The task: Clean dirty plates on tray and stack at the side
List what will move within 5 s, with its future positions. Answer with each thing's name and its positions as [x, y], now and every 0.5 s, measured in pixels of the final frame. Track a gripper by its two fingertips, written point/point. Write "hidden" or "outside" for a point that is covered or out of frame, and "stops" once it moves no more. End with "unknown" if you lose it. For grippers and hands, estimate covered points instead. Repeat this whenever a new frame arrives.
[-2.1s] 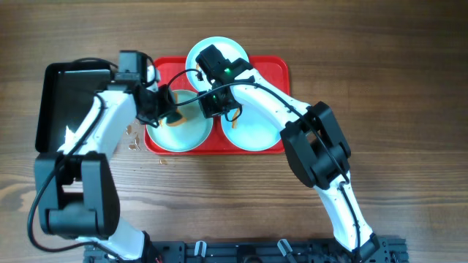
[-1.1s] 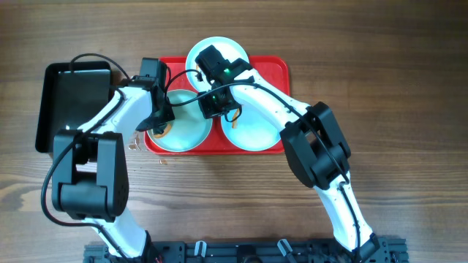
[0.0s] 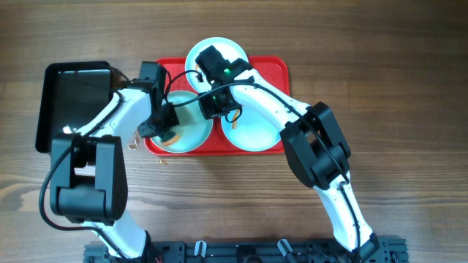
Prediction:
light blue plate: [181, 122] [180, 123] [192, 85] [206, 69] [201, 75] [202, 75] [223, 75] [316, 50] [328, 72] [326, 78] [326, 78]
orange and green sponge: [169, 136] [152, 118] [145, 116] [153, 113] [159, 112] [159, 113] [159, 113] [159, 113] [159, 113] [162, 108] [164, 108]
robot's left gripper: [162, 130]/[162, 130] [145, 112]/[145, 112] [146, 110]/[146, 109] [152, 103]/[152, 103] [157, 107]/[157, 107] [157, 106]/[157, 106] [157, 106]/[157, 106] [157, 106]/[157, 106] [157, 104]/[157, 104] [160, 102]/[160, 102] [162, 101]/[162, 101]
robot's right gripper: [210, 114]/[210, 114] [209, 113]/[209, 113] [220, 75]/[220, 75] [239, 49]/[239, 49] [217, 60]/[217, 60] [219, 62]/[219, 62] [238, 66]/[238, 66] [356, 52]/[356, 53] [357, 82]/[362, 85] [302, 50]/[329, 59] [233, 49]/[261, 45]

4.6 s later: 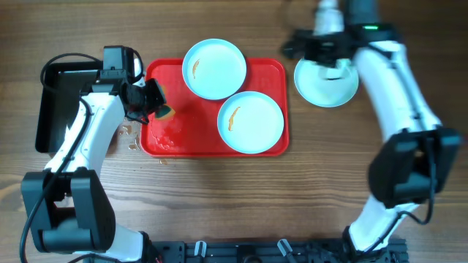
light blue plate: [214, 69] [214, 69] [214, 69] [200, 82] [179, 107] [181, 109] [182, 108] [181, 110] stops
orange and green sponge: [163, 107] [164, 108] [164, 108] [166, 104] [167, 107] [171, 116] [178, 113] [167, 111] [157, 109] [174, 114] [173, 112]
robot's left gripper: [161, 101]/[161, 101] [162, 102]/[162, 101] [162, 102]/[162, 102] [163, 100]/[163, 100] [165, 99]/[165, 99] [169, 115]/[169, 115] [185, 108]/[185, 108] [177, 111]/[177, 111] [146, 107]/[146, 107] [175, 105]/[175, 105] [172, 107]/[172, 107]
robot's right gripper: [272, 52]/[301, 56] [234, 52]/[261, 48] [233, 70]/[249, 69] [229, 75]/[230, 75] [202, 104]/[202, 104] [210, 99]/[210, 99] stops

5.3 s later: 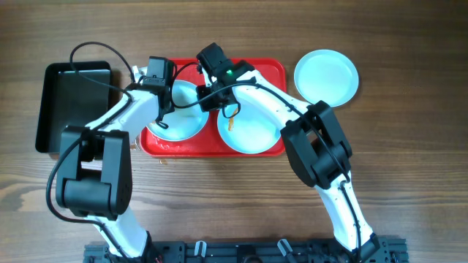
light blue plate: [177, 110] [186, 103] [209, 61] [218, 43] [215, 49] [202, 82] [190, 98] [182, 104] [177, 104] [183, 100] [189, 96]
orange and green sponge: [157, 104] [121, 94] [155, 109] [168, 115] [170, 112] [180, 101] [181, 111] [173, 111] [158, 106] [160, 109] [164, 112]
robot's left gripper: [148, 106]/[148, 106] [123, 102]/[123, 102] [162, 108]/[162, 108] [165, 105]/[165, 105] [166, 104]/[166, 104] [177, 90]/[177, 90] [179, 100]/[179, 100] [179, 109]/[179, 109] [145, 107]/[145, 107] [137, 90]/[137, 90] [157, 102]/[157, 102]
robot's right gripper: [207, 104]/[207, 103] [216, 92]/[216, 92] [243, 42]/[244, 42] [236, 25]/[236, 24] [232, 41]/[232, 40] [224, 77]/[225, 77] [211, 89]/[211, 89] [211, 91]/[212, 91] [206, 94]/[207, 94] [210, 91]/[210, 91] [235, 48]/[235, 48]

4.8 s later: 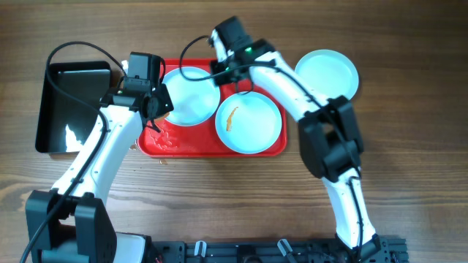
light blue plate: [189, 96] [189, 96] [189, 96] [187, 99] [191, 98] [206, 73] [216, 39] [219, 40] [290, 48] [322, 74] [324, 75]
robot's right gripper: [218, 73]/[219, 73] [232, 38]/[237, 36] [211, 85]/[220, 82] [212, 91]/[216, 89] [214, 88]/[214, 88] [235, 41]/[235, 41] [230, 17]/[230, 17] [244, 28]/[245, 28] [328, 45]/[329, 45] [354, 78]/[354, 78] [344, 76]/[363, 85]

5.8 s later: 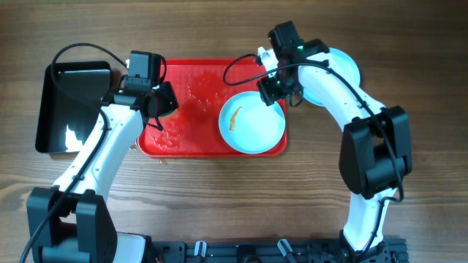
light blue plate: [252, 122] [243, 122] [230, 122] [218, 122] [216, 120] [214, 118] [206, 113] [197, 108] [198, 112] stops
orange and green sponge: [168, 110] [169, 109] [169, 109] [170, 109] [170, 109] [170, 109] [173, 107] [180, 106] [189, 111] [196, 112] [199, 114]
robot's left gripper: [163, 99]/[163, 99] [163, 99]/[163, 99] [163, 99]/[163, 99] [165, 99]/[165, 99] [165, 99]/[165, 99] [165, 99]/[165, 99] [170, 97]/[170, 97] [180, 98]/[180, 98] [189, 105]/[189, 105] [196, 106]/[196, 106] [198, 108]/[198, 108]
robot's right gripper: [264, 98]/[281, 89] [263, 104]/[278, 93] [258, 102]/[262, 99] [226, 99]/[240, 93] [244, 116]/[259, 114] [249, 114]/[250, 114] [232, 107]/[233, 107] [226, 98]/[226, 98] [226, 105]/[226, 105] stops

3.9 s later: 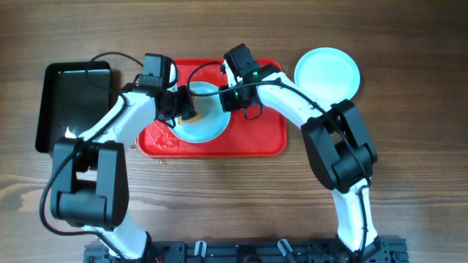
light blue plate: [198, 112] [197, 112] [196, 113] [194, 114] [193, 114] [192, 115] [192, 115] [193, 115] [194, 115] [193, 115] [214, 95]
orange and green sponge: [187, 110] [194, 112] [201, 114] [191, 113] [181, 111] [190, 124] [175, 111] [185, 107] [195, 113] [173, 102] [149, 89]
robot's left gripper: [189, 105]/[189, 105] [192, 105]/[192, 105] [201, 109]/[201, 109] [164, 110]/[164, 110] [168, 102]/[168, 102] [194, 120]/[194, 120] [156, 114]/[156, 114] [175, 96]/[175, 96] [196, 108]/[196, 108] [160, 108]/[160, 108] [134, 81]/[134, 81]
robot's right gripper: [226, 104]/[227, 104] [225, 106]/[225, 106] [225, 106]/[225, 106] [222, 108]/[222, 108] [223, 108]/[223, 108] [223, 109]/[223, 109] [222, 110]/[222, 110] [224, 109]/[224, 109] [225, 109]/[225, 109] [223, 110]/[223, 110] [245, 93]/[245, 93]

